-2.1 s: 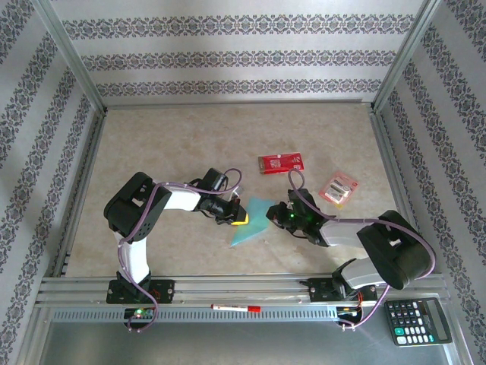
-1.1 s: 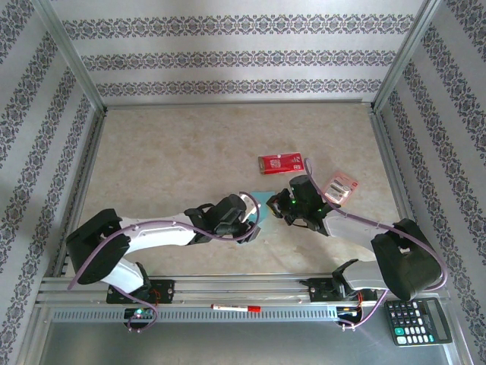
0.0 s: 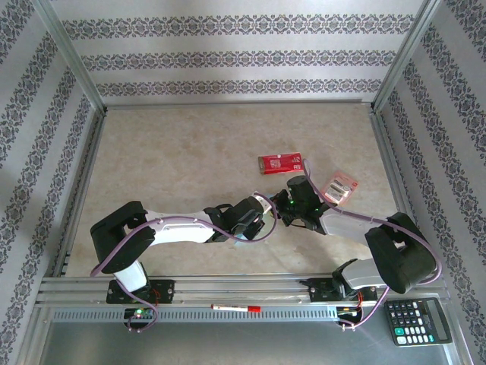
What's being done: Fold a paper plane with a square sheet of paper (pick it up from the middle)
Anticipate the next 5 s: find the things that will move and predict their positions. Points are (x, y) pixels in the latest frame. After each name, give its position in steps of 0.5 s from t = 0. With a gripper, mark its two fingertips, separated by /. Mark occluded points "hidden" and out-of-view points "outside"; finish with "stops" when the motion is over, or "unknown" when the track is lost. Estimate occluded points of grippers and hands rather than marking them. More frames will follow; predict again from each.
robot's right gripper: (265, 206)/(265, 206) (269, 197)/(272, 202) (271, 195)/(276, 201) (268, 201)/(271, 204) (269, 202)/(269, 202) (268, 202)/(268, 202) (268, 202)/(268, 202) (268, 202)/(268, 202) (268, 201)/(268, 202) (273, 194)/(276, 197) (273, 195)/(276, 197)

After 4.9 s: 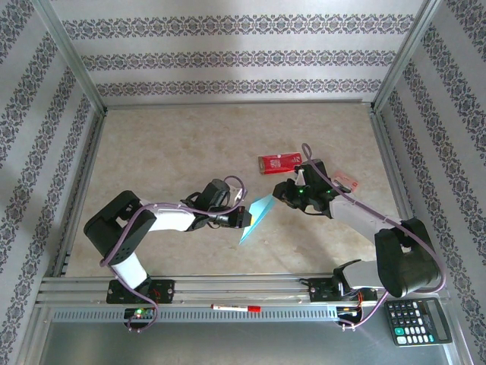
robot's right gripper: (273, 194)/(277, 197) (269, 196)/(273, 198) (265, 200)/(268, 202) (261, 201)/(264, 202) (259, 201)/(263, 202) (259, 203)/(263, 204) (255, 204)/(258, 205) (254, 208)/(257, 209) stops

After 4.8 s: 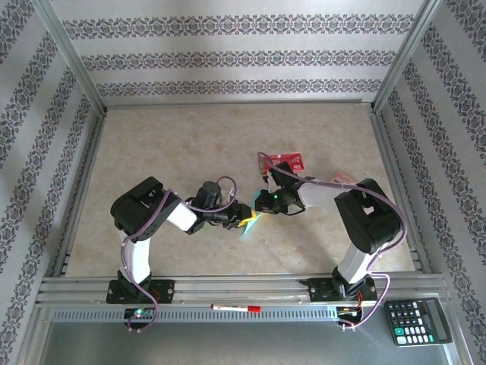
robot's left gripper: (253, 219)/(255, 217) (245, 222)/(250, 219) (243, 225)/(251, 223) (245, 226)/(248, 225) (245, 226)/(248, 225) (245, 226)/(248, 225) (245, 226)/(249, 225) (245, 229)/(252, 229) (245, 230)/(248, 230) stops
robot's right gripper: (257, 209)/(259, 209) (257, 208)/(259, 208) (257, 207)/(260, 208) (258, 207)/(260, 207) (257, 203)/(260, 203) (255, 202)/(258, 203) (260, 207)/(262, 208) (260, 207)/(262, 208) (260, 207)/(262, 208) (259, 202)/(262, 203) (248, 201)/(251, 203)

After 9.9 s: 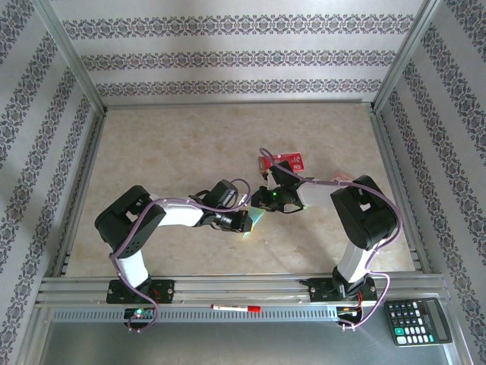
robot's left gripper: (252, 229)/(252, 229) (251, 227)/(251, 227) (249, 230)/(249, 230) (247, 233)/(247, 233) (244, 236)/(244, 236) (239, 241)/(239, 241) (247, 230)/(248, 230) stops
robot's right gripper: (253, 205)/(256, 206) (253, 205)/(256, 206) (253, 205)/(256, 206) (253, 207)/(256, 208) (254, 208)/(256, 209) (254, 208)/(256, 209) (254, 208)/(256, 209) (254, 208)/(256, 209) (253, 203)/(256, 204) (253, 216)/(256, 217) (248, 219)/(251, 221)

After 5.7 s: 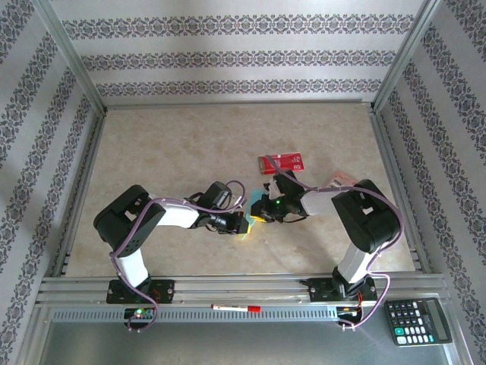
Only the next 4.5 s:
robot's left gripper: (249, 232)/(249, 232) (248, 232)/(248, 232) (248, 232)/(248, 232) (248, 232)/(248, 232) (249, 232)/(249, 232) (234, 206)/(241, 203) (238, 204)/(245, 201) (216, 206)/(224, 202) stops
robot's right gripper: (251, 215)/(253, 216) (257, 207)/(259, 208) (261, 202)/(263, 203) (266, 194)/(268, 196) (272, 186)/(274, 187) (272, 189)/(277, 191) (258, 204)/(268, 207) (243, 201)/(265, 201) (252, 205)/(269, 203) (266, 206)/(270, 206)

